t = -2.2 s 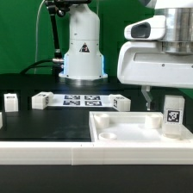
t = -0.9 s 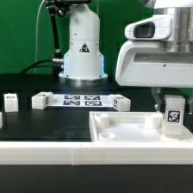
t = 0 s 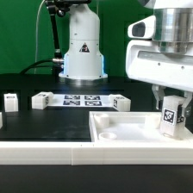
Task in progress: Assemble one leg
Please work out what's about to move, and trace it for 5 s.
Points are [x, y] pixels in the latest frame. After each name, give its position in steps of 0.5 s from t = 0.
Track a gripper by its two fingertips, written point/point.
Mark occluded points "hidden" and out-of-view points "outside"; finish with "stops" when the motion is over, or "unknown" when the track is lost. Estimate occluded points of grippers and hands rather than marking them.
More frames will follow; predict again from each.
gripper: [166, 111]/[181, 115] [169, 110]/[178, 115] [171, 110]/[177, 116] [168, 108]/[183, 118] [165, 109]/outside [158, 111]/outside [154, 112]/outside [161, 113]/[188, 114] [165, 113]/[183, 114] [165, 112]/[182, 115] [165, 112]/[178, 116]

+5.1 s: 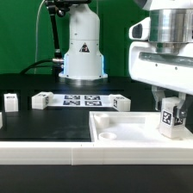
gripper: [165, 112]/[177, 116] [167, 111]/[171, 116] [168, 109]/[171, 119] [162, 110]/[183, 120] [159, 112]/outside [161, 113]/outside [158, 114]/outside [168, 115]/[185, 115] [166, 114]/[184, 116] [167, 114]/[182, 117] [171, 113]/[179, 118]

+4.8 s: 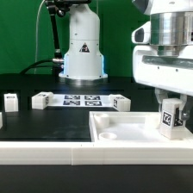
gripper: [168, 114]/[180, 118] [173, 114]/[178, 118] [174, 113]/[178, 119] [170, 111]/[190, 120] [163, 113]/outside [155, 115]/outside [158, 116]/[188, 117] [164, 116]/[181, 117] [163, 116]/[180, 118] [164, 115]/[177, 118] [166, 114]/[173, 118]

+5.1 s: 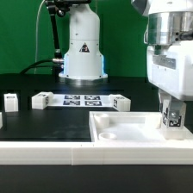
white table leg with tags: [173, 120] [173, 120] [173, 120] [173, 120] [173, 120] [173, 120] [171, 120] [169, 119] [171, 119] [173, 120] [173, 120]
gripper: [167, 114]/[172, 118] [170, 113]/[170, 117] [169, 112]/[172, 120] [161, 111]/[180, 120] [155, 110]/[190, 118] [149, 112]/[189, 117] [154, 113]/[185, 116] [160, 114]/[178, 116] [162, 114]/[177, 117] [165, 113]/[174, 118] [168, 113]/[169, 117]

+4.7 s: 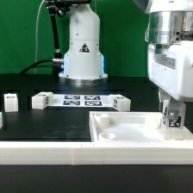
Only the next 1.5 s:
gripper: [166, 113]/[172, 118] [168, 113]/[169, 117] [167, 111]/[170, 120] [162, 111]/[175, 121]

